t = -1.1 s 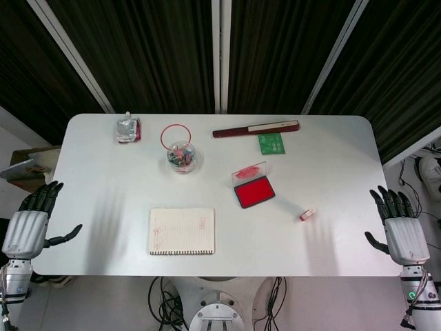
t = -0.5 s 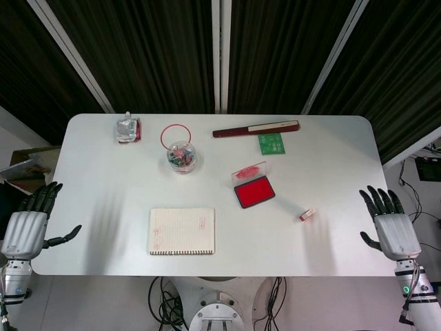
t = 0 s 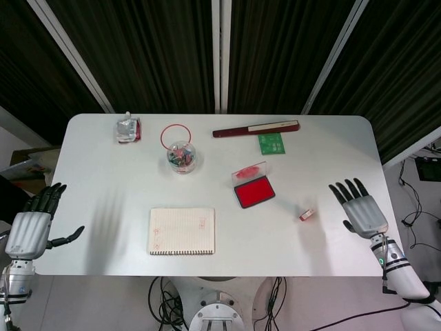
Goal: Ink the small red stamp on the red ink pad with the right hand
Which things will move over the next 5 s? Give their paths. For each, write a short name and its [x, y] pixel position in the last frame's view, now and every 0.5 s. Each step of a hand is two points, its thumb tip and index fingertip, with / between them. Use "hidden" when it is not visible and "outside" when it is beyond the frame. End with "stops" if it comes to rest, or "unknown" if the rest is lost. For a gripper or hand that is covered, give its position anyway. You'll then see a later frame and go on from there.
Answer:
small red and white stamp: [307, 214] [306, 214] [306, 214] [304, 213] [302, 208] [296, 201] [280, 192] [266, 190] [265, 190] [263, 190] [280, 199]
left robot hand: [83, 227]/[65, 185] [80, 226]/[63, 185] [80, 226]/[62, 185] [79, 226]/[61, 184] [79, 226]/[61, 185] [78, 226]/[60, 185] [77, 225]/[59, 185] [73, 224]/[55, 185] [73, 223]/[54, 184] [71, 223]/[53, 184] [75, 225]/[57, 185]
right robot hand: [344, 221]/[329, 185] [319, 217]/[307, 194] [309, 216]/[304, 206] [308, 216]/[304, 209] [308, 216]/[305, 208] [301, 208]/[299, 201] [281, 196]/[279, 189] [268, 194]/[264, 187] [266, 194]/[263, 187] [265, 194]/[261, 187] [281, 202]/[279, 195]

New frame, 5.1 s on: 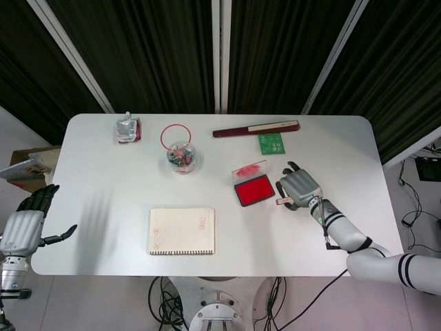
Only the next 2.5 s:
small red and white stamp: [284, 201] [295, 213] [296, 215] stops
right robot hand: [285, 204]/[283, 197] [296, 216]/[294, 210] [297, 218]/[294, 211] [298, 219]/[295, 212] [299, 218]/[287, 201] [321, 215]/[307, 180]

